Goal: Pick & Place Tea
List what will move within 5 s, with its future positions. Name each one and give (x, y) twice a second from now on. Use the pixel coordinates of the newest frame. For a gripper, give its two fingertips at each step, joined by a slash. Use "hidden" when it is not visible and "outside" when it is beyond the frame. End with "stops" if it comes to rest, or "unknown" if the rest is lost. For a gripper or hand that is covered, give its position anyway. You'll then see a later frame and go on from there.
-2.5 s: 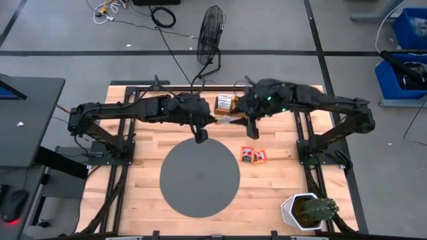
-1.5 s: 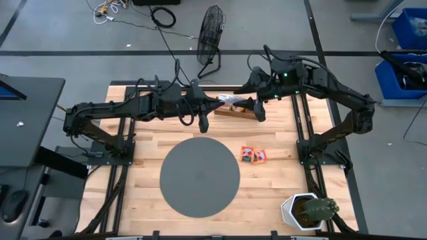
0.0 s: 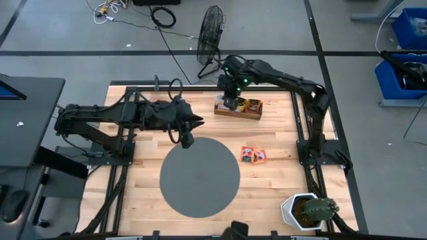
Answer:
orange tea packet: (247, 154) (247, 154) (247, 154) (247, 154) (247, 154) (247, 154) (247, 154) (247, 154) (247, 154) (246, 151) (236, 137)
robot's right gripper: (223, 99)/(223, 99) (227, 98)/(227, 98) (224, 101)/(224, 101) (226, 105)/(226, 105) (226, 107)/(227, 103) (229, 108)/(231, 103) (247, 135)/(249, 130) (248, 151)/(249, 145) (251, 152)/(252, 145) (251, 150)/(252, 147) (243, 141)/(243, 141)

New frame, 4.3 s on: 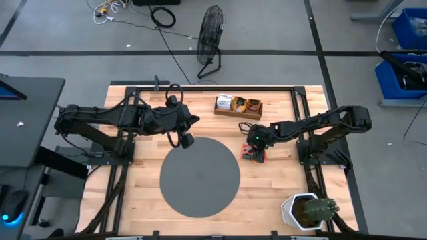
orange tea packet: (247, 152) (246, 149) (221, 118) (217, 107) (213, 96) (209, 85) (208, 90) (207, 94) (203, 105) (197, 119) (194, 123)
robot's left gripper: (199, 118)/(199, 118) (199, 118)/(199, 118) (196, 109)/(196, 110) (195, 99)/(199, 102) (195, 90)/(205, 99) (201, 89)/(209, 96) (204, 90)/(206, 92) (204, 91)/(204, 91) (198, 109)/(198, 109) (193, 120)/(193, 120) (189, 124)/(189, 124)
robot's right gripper: (251, 151)/(252, 145) (250, 147)/(250, 146) (227, 118)/(227, 118) (214, 93)/(214, 93) (212, 90)/(212, 90) (213, 88)/(213, 88) (214, 86)/(214, 86) (212, 90)/(213, 89) (212, 103)/(215, 96) (207, 112)/(208, 104) (193, 125)/(194, 118)

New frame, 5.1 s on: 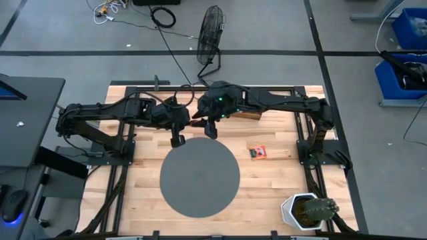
orange tea packet: (194, 123) (194, 123) (195, 122) (207, 109) (200, 101) (194, 98) (191, 107) (187, 116) (190, 121) stops
robot's left gripper: (189, 124)/(189, 124) (189, 124)/(189, 124) (191, 119)/(191, 121) (181, 107)/(185, 115) (183, 108)/(187, 115) (181, 103)/(184, 110) (184, 111)/(184, 118) (188, 115)/(189, 119) (191, 123)/(191, 123) stops
robot's right gripper: (192, 125)/(193, 118) (192, 125)/(193, 119) (193, 120)/(193, 120) (206, 107)/(206, 107) (205, 99)/(205, 99) (198, 96)/(198, 96) (194, 103)/(194, 103) (190, 110)/(190, 110) (198, 111)/(198, 108) (196, 119)/(196, 111) (192, 122)/(192, 117)

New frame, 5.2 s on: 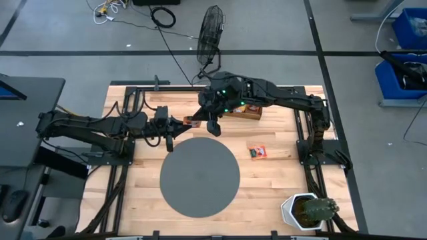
orange tea packet: (192, 122) (217, 116) (243, 109) (253, 107) stops
orange tea packet: (258, 153) (258, 153) (258, 153) (258, 153) (258, 153) (258, 153) (258, 153) (258, 153) (258, 152) (258, 151) (250, 145)
robot's right gripper: (192, 120)/(192, 119) (214, 107)/(214, 107) (244, 113)/(244, 113) (256, 108)/(256, 108) (255, 108)/(255, 108) (254, 109)/(254, 108) (251, 104)/(254, 98) (263, 126)/(269, 122) (262, 149)/(269, 145) (260, 153)/(267, 151) (254, 149)/(254, 149)

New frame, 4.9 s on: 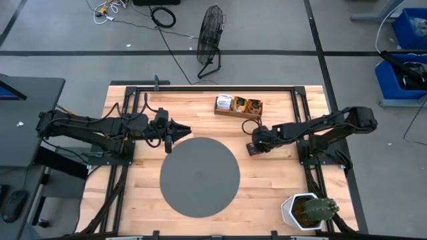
orange tea packet: (256, 149) (227, 127) (221, 98) (220, 92) (220, 91) (220, 91) (220, 92) (219, 93) (217, 101) (215, 112) (213, 125)
robot's left gripper: (191, 129)/(191, 131) (190, 120)/(191, 123) (195, 109)/(199, 119) (204, 100)/(212, 113) (212, 91)/(221, 104) (209, 91)/(216, 97) (213, 94)/(216, 98) (215, 98)/(215, 98) (215, 101)/(215, 101) (209, 114)/(209, 114) (208, 122)/(208, 122)
robot's right gripper: (256, 150)/(257, 150) (226, 128)/(226, 128) (221, 99)/(221, 99) (221, 94)/(221, 94) (220, 95)/(220, 95) (220, 95)/(220, 95) (220, 96)/(220, 96) (220, 97)/(220, 97) (219, 103)/(220, 102) (228, 108)/(230, 103) (215, 125)/(215, 118)

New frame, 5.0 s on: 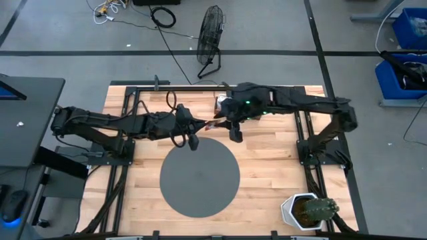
orange tea packet: (213, 125) (213, 127) (213, 129) (213, 130) (213, 132) (213, 131) hidden (246, 105) (254, 107) stops
robot's left gripper: (208, 122)/(208, 122) (208, 125)/(208, 125) (208, 127)/(208, 127) stops
robot's right gripper: (215, 125)/(215, 118) (215, 129)/(214, 123) (216, 129)/(215, 122) (218, 131)/(217, 122) (218, 130)/(217, 123) (217, 127)/(217, 127) (220, 118)/(220, 118) (241, 111)/(241, 111) (259, 108)/(259, 108) (257, 108)/(257, 108) (255, 109)/(255, 109)

